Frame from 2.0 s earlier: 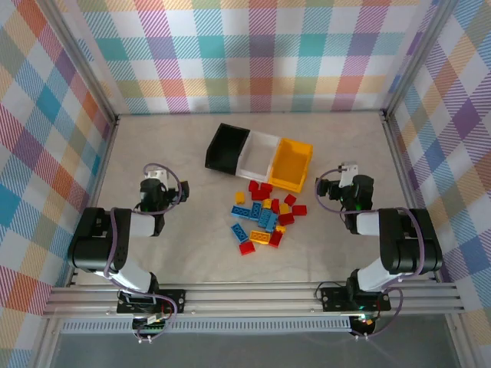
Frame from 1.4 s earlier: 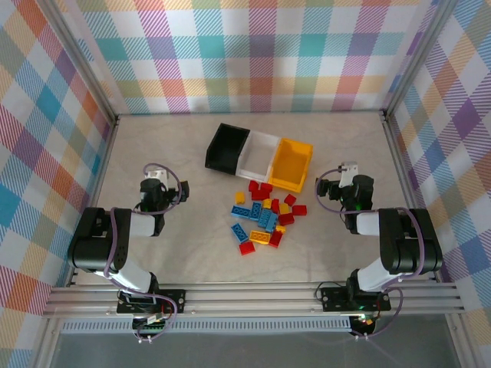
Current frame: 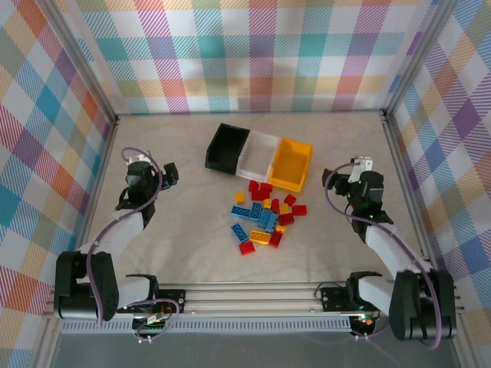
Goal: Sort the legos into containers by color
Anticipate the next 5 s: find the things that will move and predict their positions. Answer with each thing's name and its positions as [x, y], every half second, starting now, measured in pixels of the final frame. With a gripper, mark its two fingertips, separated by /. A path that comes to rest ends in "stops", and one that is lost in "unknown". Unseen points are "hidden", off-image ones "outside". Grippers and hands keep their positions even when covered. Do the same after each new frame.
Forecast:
robot's left gripper: [143, 174]/[169, 166] [140, 183]/[165, 170] [166, 183]/[191, 171] [193, 199]/[219, 194] [200, 210]/[225, 206] [198, 220]/[224, 215] [199, 220]/[225, 214] [200, 216]/[226, 210] [200, 216]/[226, 211] [200, 213]/[226, 208] [198, 213]/[224, 207]
robot's right gripper: [330, 169]/[357, 171] [340, 152]/[367, 160] [327, 164]/[351, 174] [309, 181]/[335, 190] [300, 193]/[327, 202] [300, 207]/[325, 214] [299, 213]/[320, 218] [297, 210]/[316, 214] [294, 208]/[313, 212] stops

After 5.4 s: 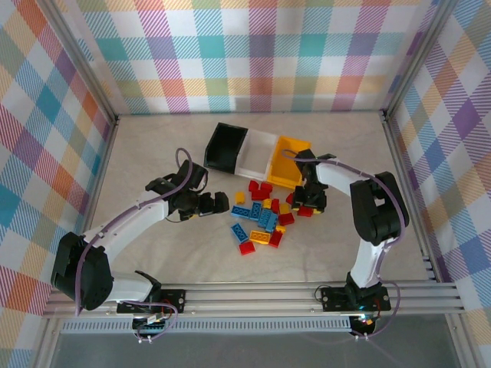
red lego brick: [305, 211] [305, 211] [306, 211] [308, 209] [311, 207] [312, 200] [307, 183] [298, 167] [291, 158] stops
robot's left gripper: [198, 213]/[223, 207] [197, 213]/[223, 208] [199, 216]/[225, 210] [199, 215]/[225, 209] [201, 213]/[226, 207] [203, 210]/[228, 203] [204, 205]/[229, 198] [203, 205]/[228, 197] [203, 203]/[227, 196] [202, 201]/[227, 195] [197, 201]/[221, 194]
robot's right gripper: [298, 209]/[313, 211] [297, 209]/[313, 211] [300, 209]/[313, 211] [302, 206]/[315, 208] [306, 203]/[319, 205] [306, 197]/[319, 200] [301, 178]/[314, 182] [293, 163]/[305, 166] [286, 154]/[298, 157] stops

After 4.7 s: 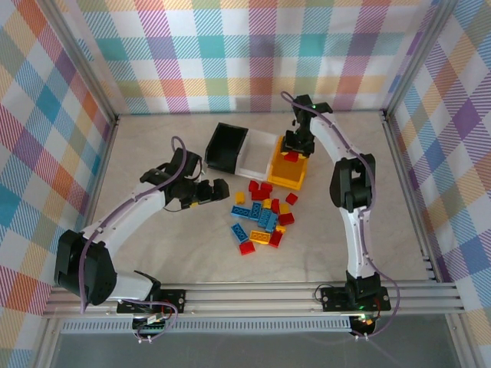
red lego brick: [291, 156] [289, 162] [287, 170] hidden hidden hidden hidden hidden [287, 170] stops
red lego brick: [286, 219] [286, 219] [286, 219] [286, 219] [286, 219] [288, 219] [292, 216] [293, 210] [295, 203] [297, 160] [292, 156]
robot's right gripper: [285, 154]/[297, 157] [282, 152]/[297, 155] [282, 149]/[302, 153] [282, 213]/[303, 215] [279, 220]/[298, 221] [280, 220]/[298, 220] [285, 215]/[299, 216] [286, 216]/[299, 216] [288, 199]/[301, 200] [291, 155]/[303, 157] [286, 152]/[298, 155]

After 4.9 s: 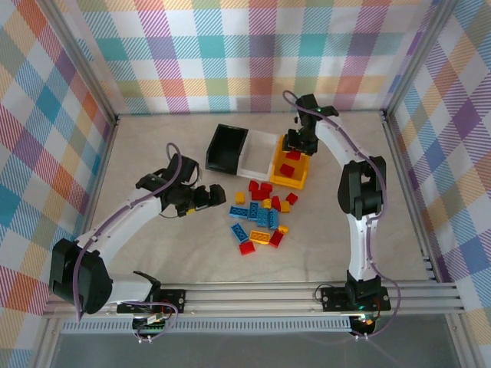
long blue lego brick: [239, 232] [239, 232] [239, 232] [239, 232] [239, 232] [239, 232] [238, 234] [236, 224] [245, 169] [253, 152] [259, 160]
robot's left gripper: [197, 208]/[222, 201] [198, 210]/[223, 202] [200, 214]/[225, 207] [218, 231]/[243, 227] [220, 234]/[243, 222] [225, 235]/[244, 225] [228, 235]/[239, 230] [229, 232]/[236, 228] [233, 160]/[240, 156] [252, 150]/[259, 148] [255, 159]/[264, 157]
robot's right gripper: [286, 151]/[299, 153] [285, 154]/[300, 156] [292, 156]/[310, 160] [294, 201]/[311, 206] [287, 195]/[303, 200] [289, 202]/[305, 206] [289, 202]/[305, 207] [289, 201]/[305, 207] [290, 200]/[306, 206] [295, 195]/[312, 203] [301, 204]/[318, 211]

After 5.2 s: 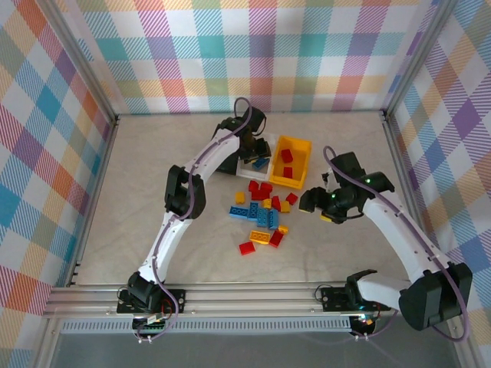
long yellow lego brick: [259, 237] [259, 237] [259, 237] [260, 238] [261, 237] [245, 211] [226, 179] [222, 141] [225, 151] [222, 160] hidden
robot's left gripper: [255, 160]/[266, 157] [249, 165]/[263, 163] [240, 229]/[257, 231] [247, 233]/[267, 236] [249, 233]/[269, 236] [252, 234]/[260, 235] [227, 182]/[234, 181] [226, 138]/[233, 136] [226, 145]/[237, 143] [217, 158]/[236, 156] [211, 214]/[234, 214]
robot's right gripper: [302, 208]/[320, 216] [300, 214]/[318, 221] [296, 218]/[313, 225] [296, 220]/[312, 227] [296, 221]/[313, 229] [296, 222]/[313, 229] [295, 220]/[311, 228] [294, 212]/[311, 220] [291, 210]/[308, 217] [282, 214]/[300, 219] [274, 237]/[293, 238]

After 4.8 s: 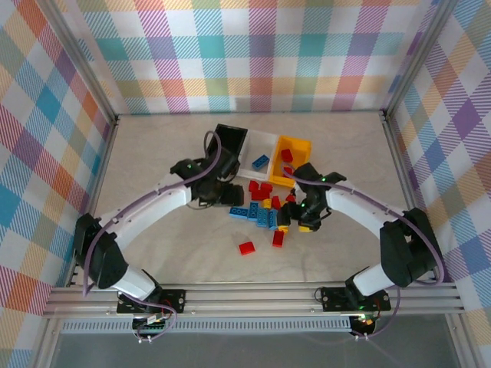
red lego brick: [278, 238] [278, 238] [278, 238] [286, 201] [287, 176] [284, 161] stops
red lego brick: [247, 248] [247, 248] [247, 248] [247, 248] hidden hidden hidden [247, 248] [251, 245] [261, 219] [275, 169]
robot's left gripper: [214, 200]/[237, 200] [205, 216]/[230, 215] [204, 221]/[228, 221] [216, 238]/[242, 241] [228, 246]/[254, 249] [230, 252]/[252, 254] [232, 253]/[253, 256] [238, 249]/[257, 251] [244, 244]/[258, 246] [252, 228]/[265, 230] [272, 157]/[284, 157]
robot's right gripper: [281, 226]/[298, 229] [273, 243]/[290, 243] [274, 237]/[281, 237] [279, 209]/[286, 210] [286, 166]/[294, 168] [280, 155]/[288, 157] [281, 156]/[292, 158] [292, 187]/[303, 191] [292, 191]/[303, 195] [298, 190]/[309, 194] [308, 211]/[320, 216]

